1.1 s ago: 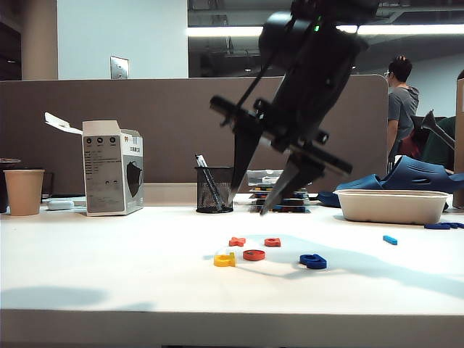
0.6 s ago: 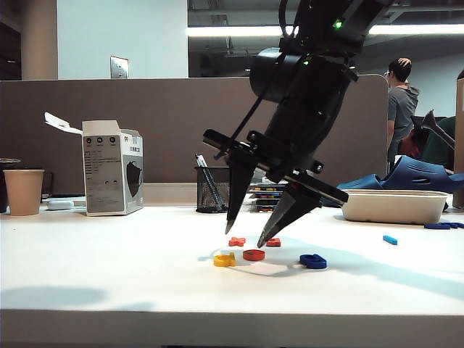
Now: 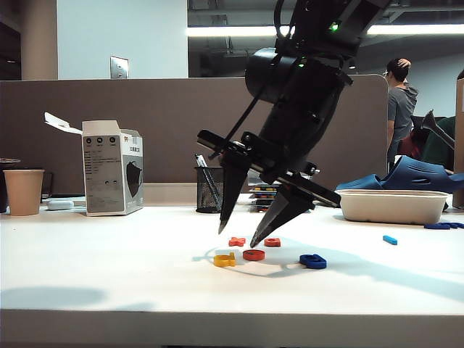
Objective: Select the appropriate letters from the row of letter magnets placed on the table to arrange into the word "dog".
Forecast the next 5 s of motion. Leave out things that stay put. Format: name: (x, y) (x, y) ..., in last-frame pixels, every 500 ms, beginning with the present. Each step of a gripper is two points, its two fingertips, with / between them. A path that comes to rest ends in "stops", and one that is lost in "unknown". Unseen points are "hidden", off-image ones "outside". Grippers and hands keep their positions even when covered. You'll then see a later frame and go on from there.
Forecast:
red letter o magnet: (254, 255) (253, 255) (254, 257) (262, 260) (278, 262) stops
robot's right gripper: (220, 230)/(250, 243) (222, 233)/(252, 246) (223, 241)/(254, 254) (230, 247)/(263, 259) (243, 235)/(276, 247) (238, 230)/(271, 242) (228, 156)/(257, 171) (288, 73)/(291, 74) (378, 23)/(379, 23) outside outside

